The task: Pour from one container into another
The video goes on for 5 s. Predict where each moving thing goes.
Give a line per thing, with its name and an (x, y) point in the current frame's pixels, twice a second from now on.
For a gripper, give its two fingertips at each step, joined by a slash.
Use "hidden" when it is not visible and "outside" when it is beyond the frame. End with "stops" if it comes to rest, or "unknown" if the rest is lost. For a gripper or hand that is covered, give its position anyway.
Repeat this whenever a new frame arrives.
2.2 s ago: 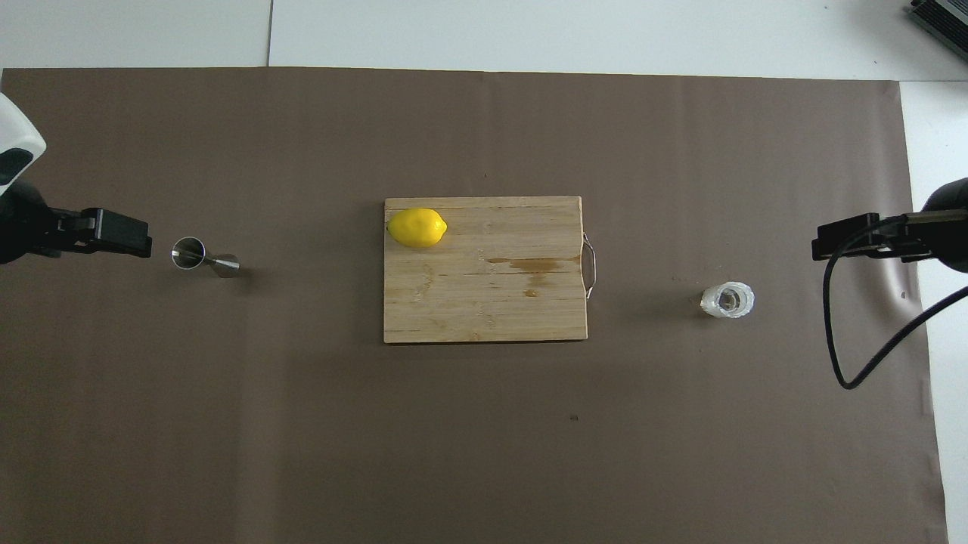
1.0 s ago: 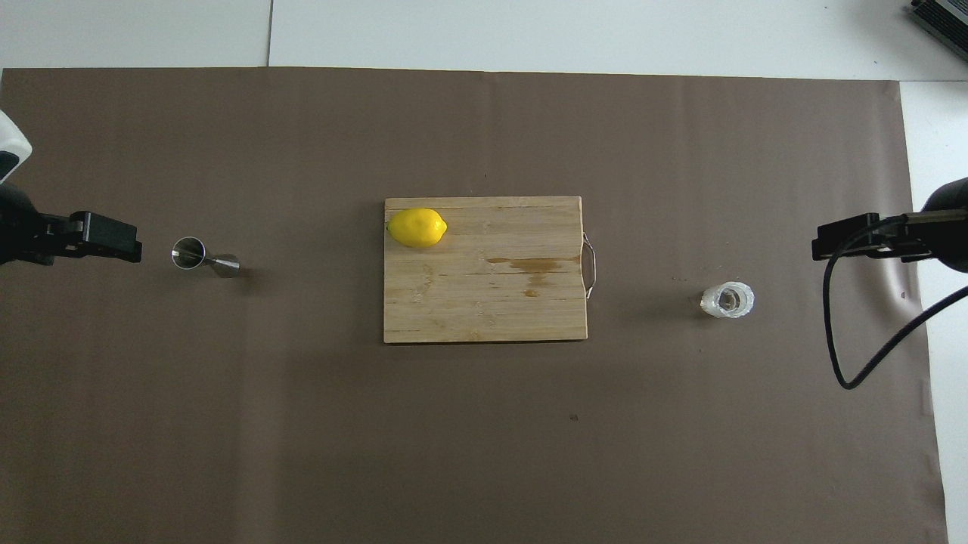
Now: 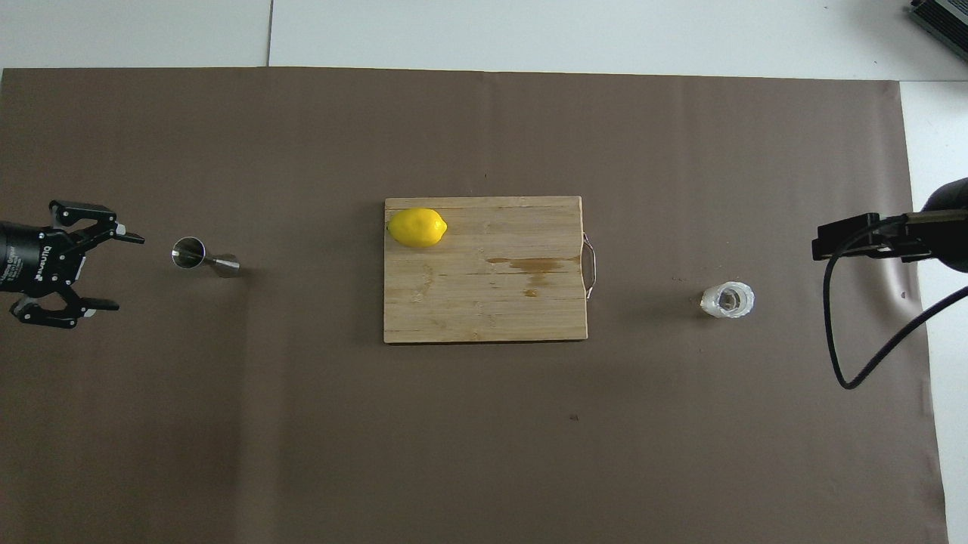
steel jigger: (204, 258) (204, 258) (204, 258) (204, 258) (204, 258) (204, 258) (204, 258) (204, 258) (204, 258) (217, 250) (251, 226)
robot's left gripper: (134, 241)/(109, 302) (147, 242)/(163, 302) (143, 247)/(177, 295) (159, 241)/(199, 282) (159, 243)/(202, 277) (166, 242)/(211, 274) (169, 240)/(215, 271) (168, 234)/(210, 262) (181, 237)/(206, 254) (183, 234)/(208, 251) (232, 204)/(255, 225)

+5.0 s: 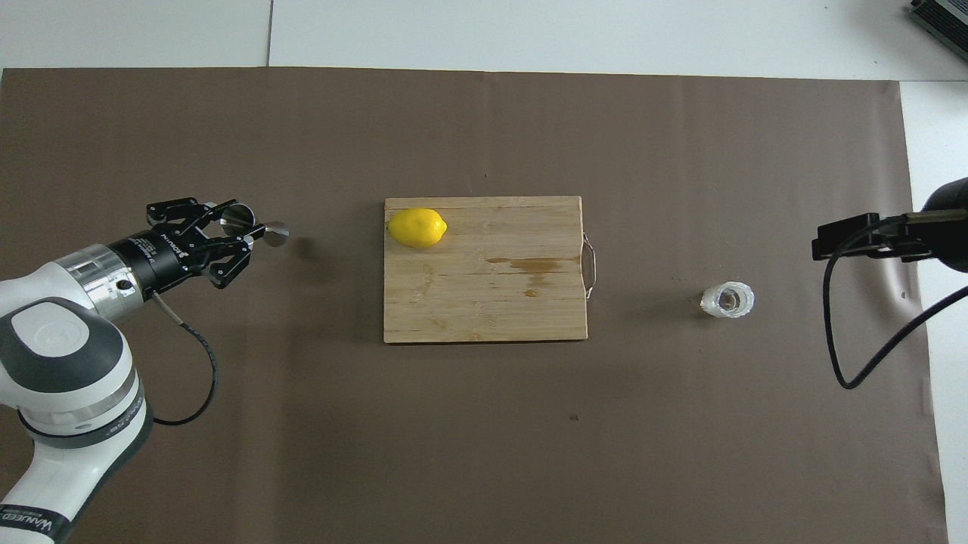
steel jigger: (253, 225) (346, 218) (426, 235) (483, 249) (524, 261) (542, 273) stops
robot's left gripper: (237, 203)/(261, 224) (328, 187)/(351, 211) (414, 206)/(438, 234) (486, 228)/(509, 256) (525, 236)/(546, 262) (540, 255)/(561, 280) (541, 259)/(561, 284) (528, 251)/(565, 297) (534, 231)/(575, 282) (503, 195)/(538, 253) (448, 164)/(455, 237)
robot's right gripper: (902, 251)/(819, 250) (902, 251)/(819, 250) (902, 251)/(819, 250) (902, 251)/(819, 250) (902, 251)/(819, 250) (902, 251)/(819, 250) (902, 251)/(819, 250) (902, 251)/(819, 250) (902, 251)/(819, 250) (923, 253)/(840, 249) (913, 249)/(839, 274)

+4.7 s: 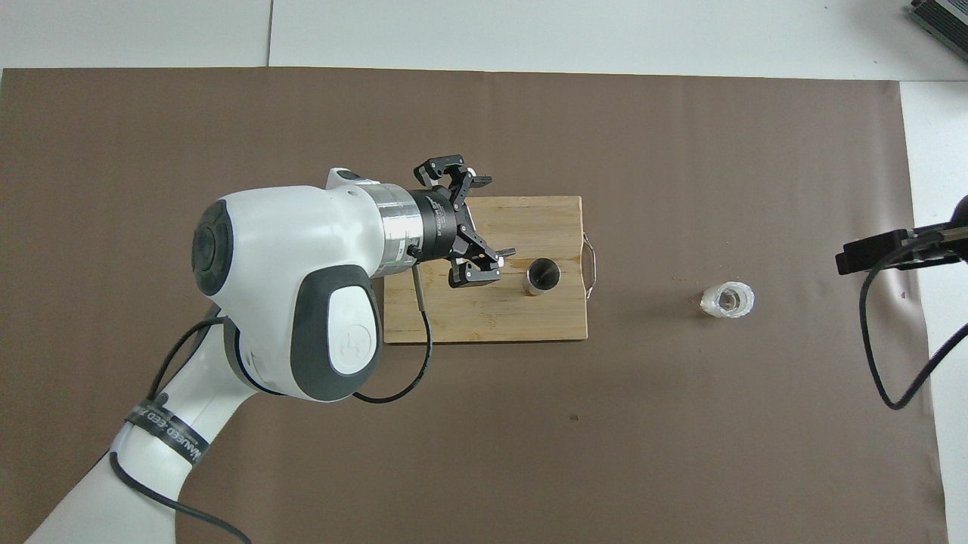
clear shot glass: (728, 301) (728, 301) (728, 301) (728, 301) (728, 301) (728, 301) (727, 301) (718, 297) (684, 279) (632, 271) (602, 260)
robot's left gripper: (485, 181)/(508, 246) (431, 161)/(421, 234) (387, 191)/(333, 235) (300, 215)/(231, 226) (208, 210)/(137, 211) (162, 232)/(87, 227) (135, 246)/(52, 240) (129, 250)/(44, 244) (128, 250)/(43, 244) (128, 250)/(43, 244) (129, 269)/(44, 263)
robot's right gripper: (925, 255)/(843, 263) (882, 251)/(821, 290) (824, 257)/(803, 315) (765, 265)/(771, 320) (740, 280)/(750, 333) (723, 281)/(732, 332) (718, 286)/(725, 324) (716, 287)/(720, 313) (681, 266)/(681, 295) (630, 262)/(626, 291) (610, 248)/(602, 277)

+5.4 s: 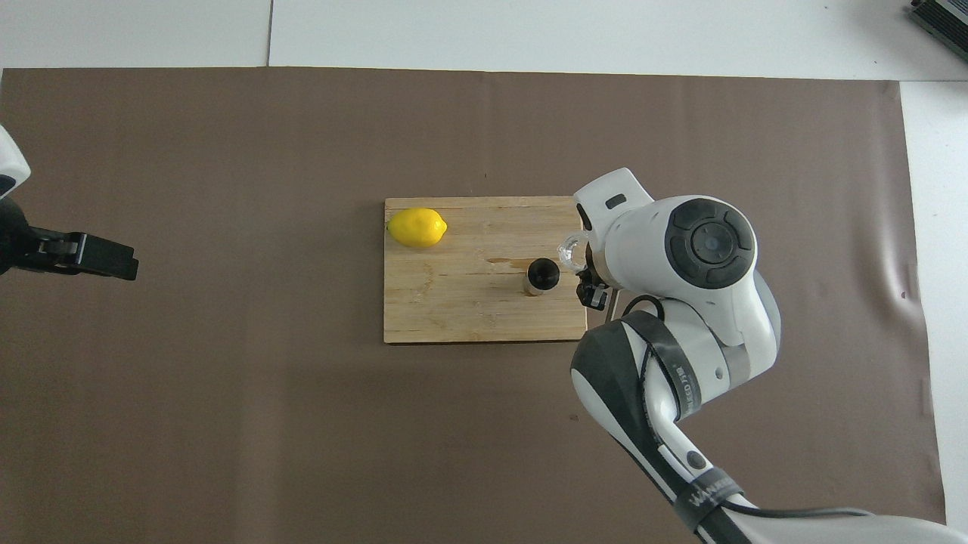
robot's right gripper: (592, 240)/(583, 270) (589, 233)/(584, 264) (593, 227)/(591, 259) (592, 228)/(596, 260) (576, 225)/(587, 255) (580, 219)/(592, 249) (582, 220)/(596, 249) (577, 222)/(593, 251) (577, 225)/(594, 253) (578, 227)/(593, 256) (586, 228)/(596, 260)

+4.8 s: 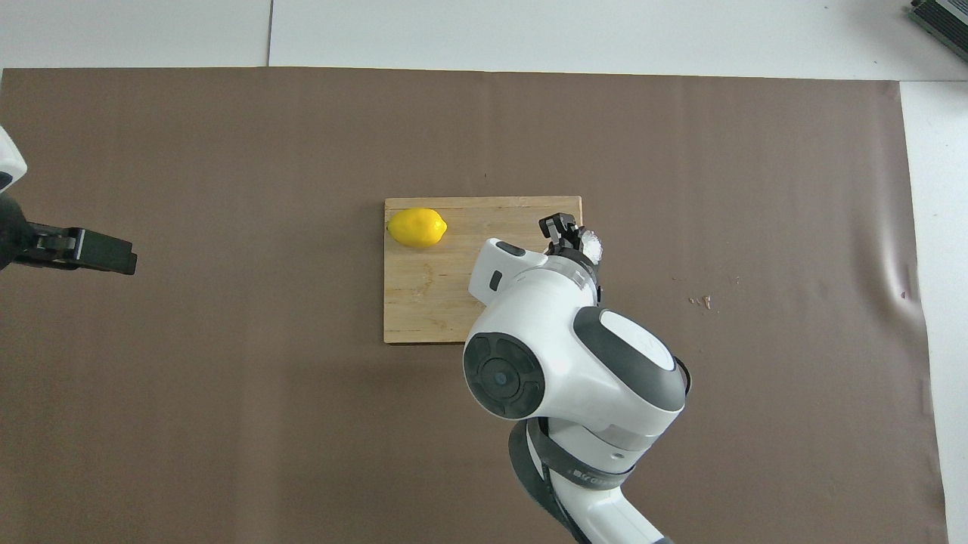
clear shot glass: (584, 249) hidden (602, 233) (659, 230) (705, 248) (713, 277) (705, 295) stops
robot's right gripper: (579, 230)/(591, 261) (601, 222)/(606, 255) (623, 213)/(618, 247) (690, 214)/(675, 243) (712, 242)/(707, 271) (711, 270)/(713, 298) (705, 281)/(710, 308) (704, 277)/(712, 311) (712, 254)/(724, 308) (760, 229)/(740, 292) (791, 224)/(728, 256)

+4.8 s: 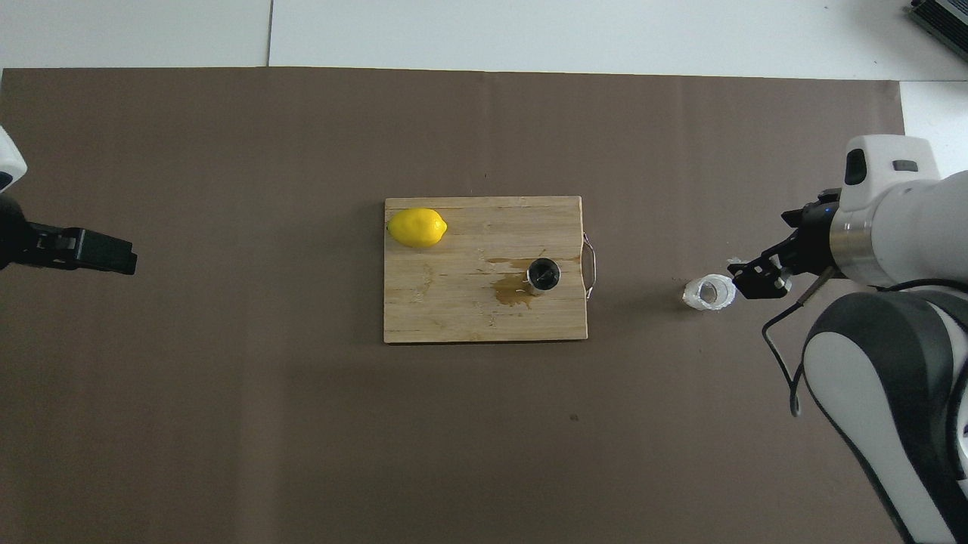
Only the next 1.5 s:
robot's right gripper: (785, 220)/(735, 269) (800, 226)/(727, 238) (845, 258)/(769, 264) (854, 260)/(778, 264)

